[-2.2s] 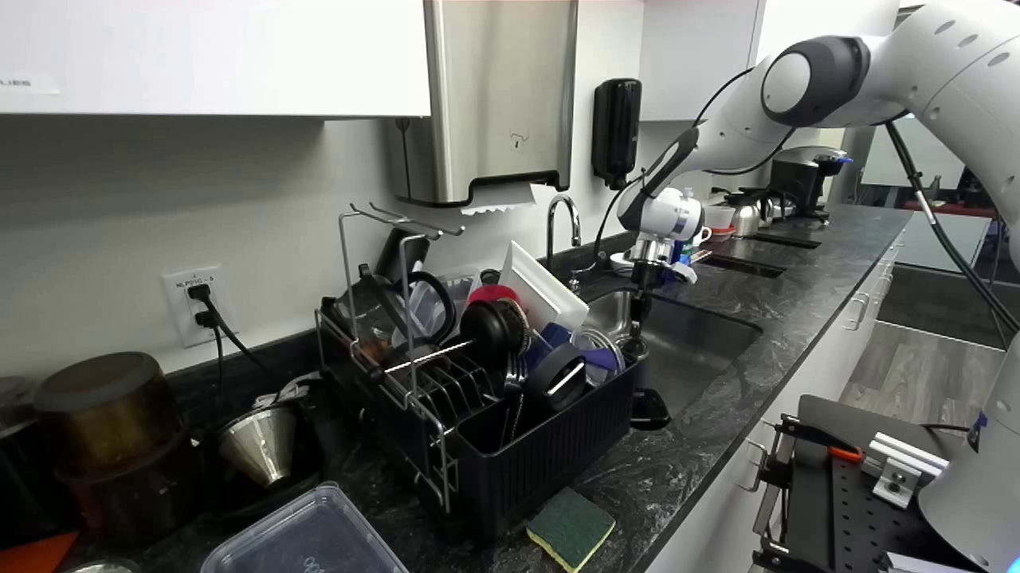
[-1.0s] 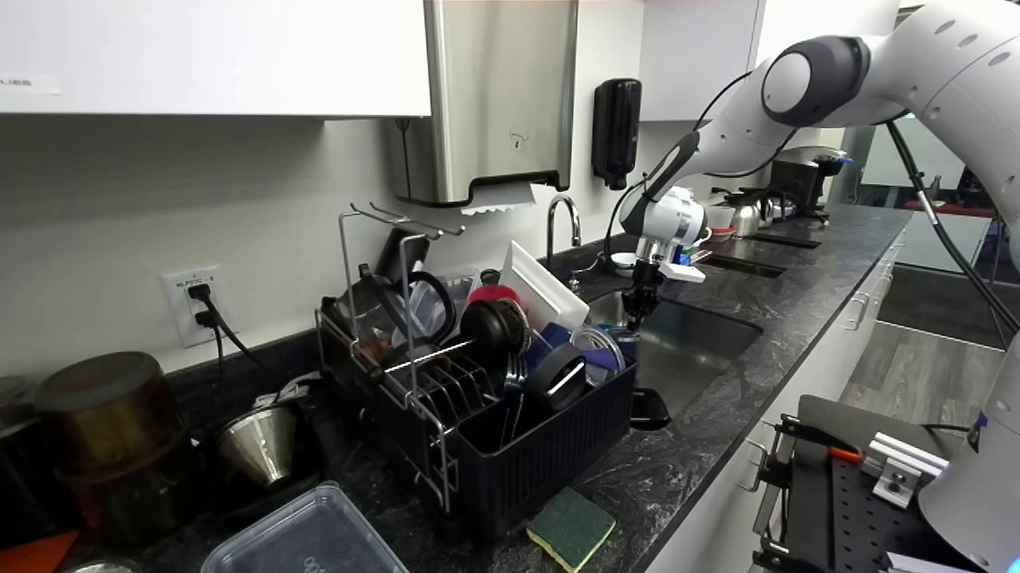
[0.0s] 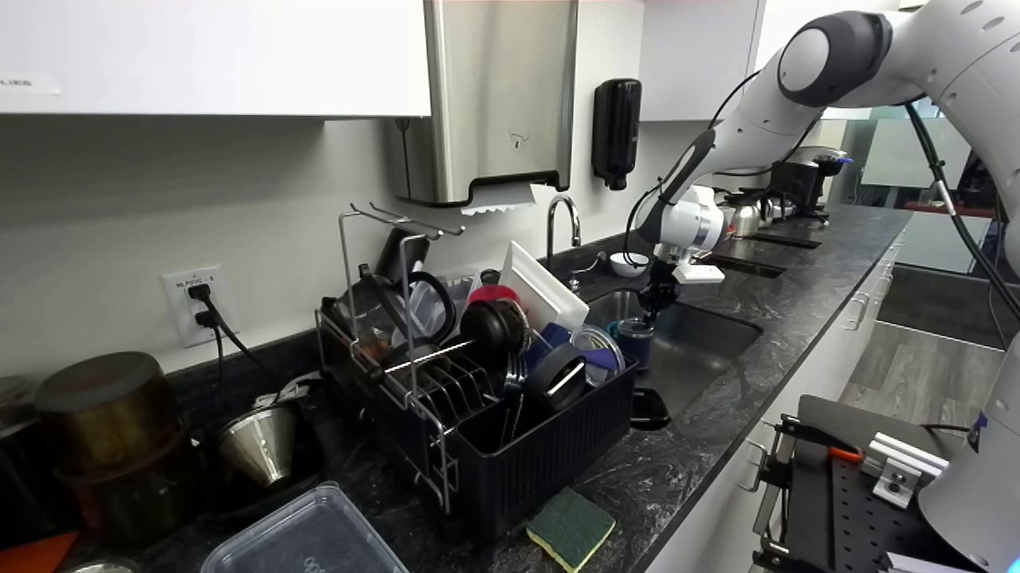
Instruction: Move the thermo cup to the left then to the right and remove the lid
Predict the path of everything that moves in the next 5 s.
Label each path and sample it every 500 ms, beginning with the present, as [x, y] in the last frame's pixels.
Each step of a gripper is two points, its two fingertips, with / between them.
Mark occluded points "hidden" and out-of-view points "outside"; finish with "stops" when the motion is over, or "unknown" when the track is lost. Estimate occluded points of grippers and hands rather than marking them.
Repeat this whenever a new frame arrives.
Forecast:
dark blue thermo cup: [634, 345] [644, 348] [655, 349] [668, 346] [677, 341] [683, 335] [685, 334] [688, 332] stops
clear round cup lid: [634, 328] [644, 329] [655, 329] [667, 328] [675, 323] [679, 318] [682, 316] [685, 314] stops
gripper: [649, 323]/[647, 323] [657, 323]/[655, 324] [669, 322]/[667, 323] [676, 320]/[675, 321] [687, 315]/[686, 316] [690, 308]/[688, 309] [694, 306]/[692, 307] stops

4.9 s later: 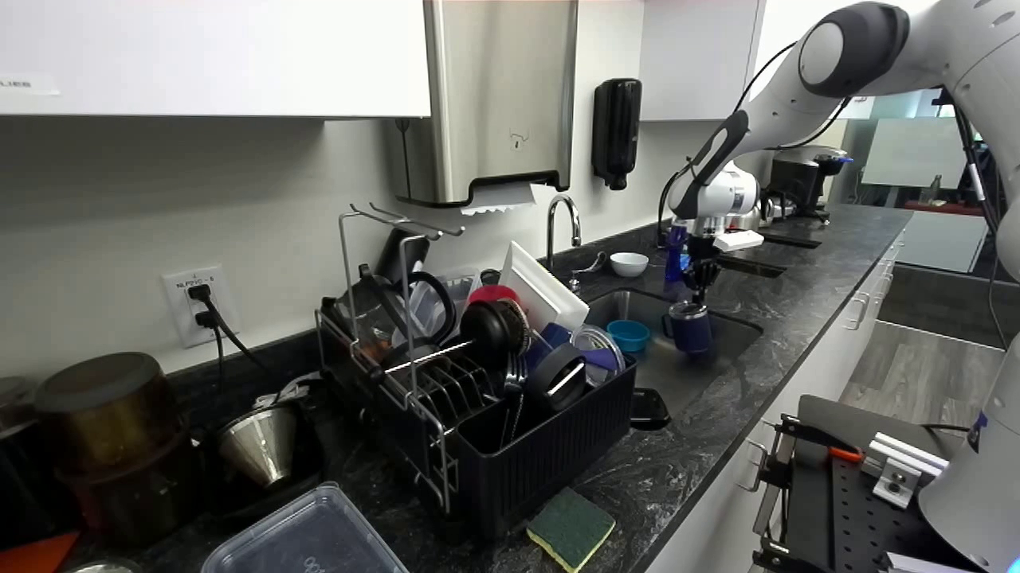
dark blue thermo cup: [690, 328] [692, 325] [693, 325] [697, 327] [700, 329] [702, 335] [695, 360] stops
clear round cup lid: [687, 309] [689, 307] [690, 306] [694, 305] [698, 305] [702, 303] [697, 293] [667, 294] [649, 298] [648, 304] [644, 308]
gripper: [699, 302]/[697, 302] [701, 299]/[699, 299] [702, 298]/[700, 299] [707, 299]/[705, 300] [717, 301]/[715, 302] [714, 298]/[712, 298] [724, 288]/[722, 289] [675, 291]/[674, 292] [659, 291]/[657, 292] [658, 300]/[657, 301] [651, 300]/[650, 301]

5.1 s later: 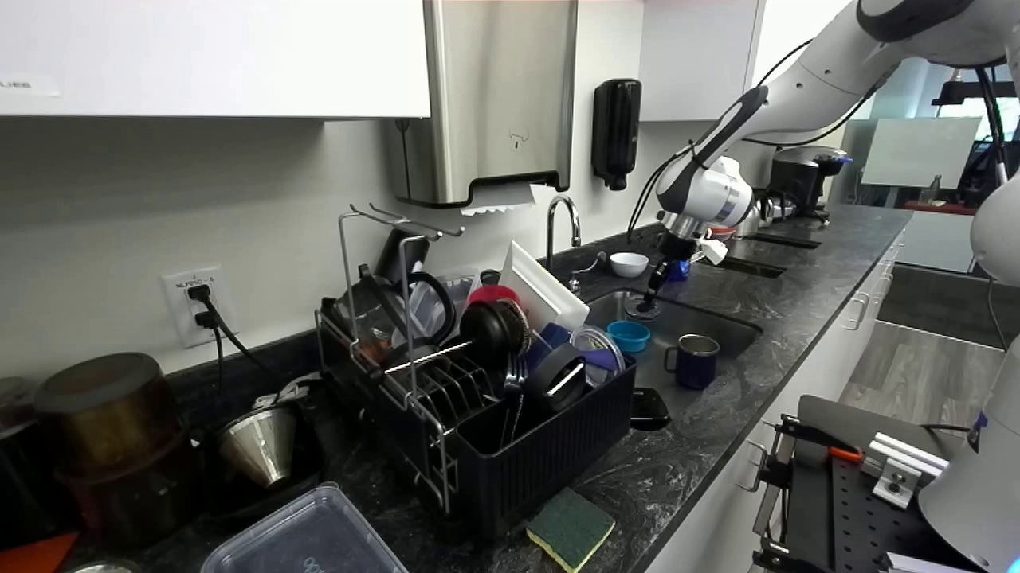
clear round cup lid: [642, 309] [638, 313] [633, 321] [638, 339] [642, 352] [644, 357] [652, 369] [655, 378] [641, 372] [628, 368] [622, 371]
gripper: [648, 300]/[647, 300] [641, 304]/[640, 305] [633, 310]/[633, 311] [640, 331]/[641, 332] [645, 350]/[646, 350] [645, 350]/[646, 350] [650, 358]/[651, 359] [664, 374]/[664, 375] [641, 362]/[641, 363] [633, 363]/[633, 364] [624, 369]/[623, 371]

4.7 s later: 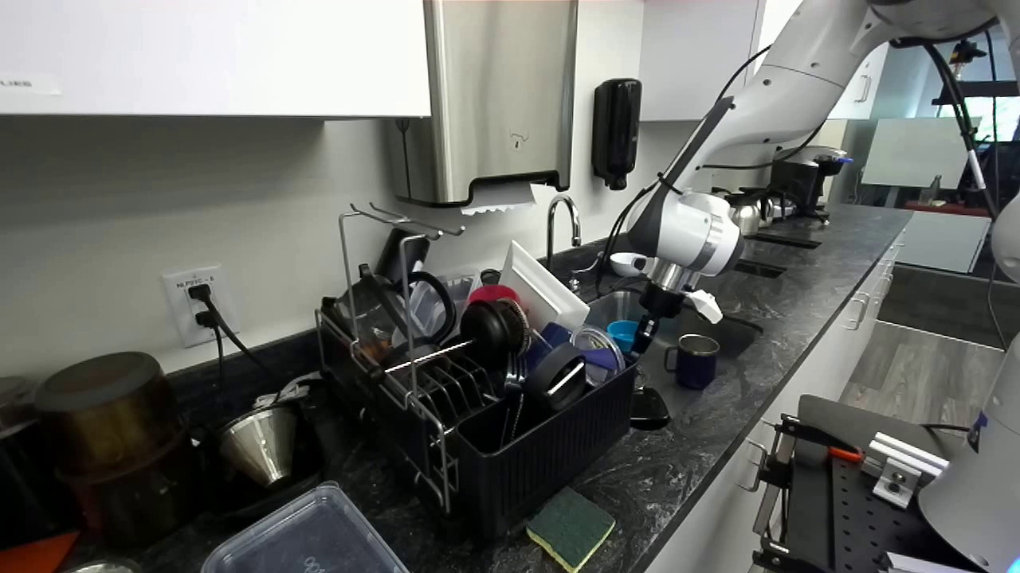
clear round cup lid: [625, 368] [620, 372] hidden hidden [633, 391] stops
gripper: [630, 364]/[630, 365] [621, 374]/[621, 376] [620, 384]/[620, 385] [626, 384]/[626, 386] [631, 375]/[630, 387] [643, 361]/[643, 377] [654, 349]/[652, 360] [664, 335]/[658, 340] [658, 328]/[642, 327] [662, 326]/[638, 323] [670, 328]/[641, 328]

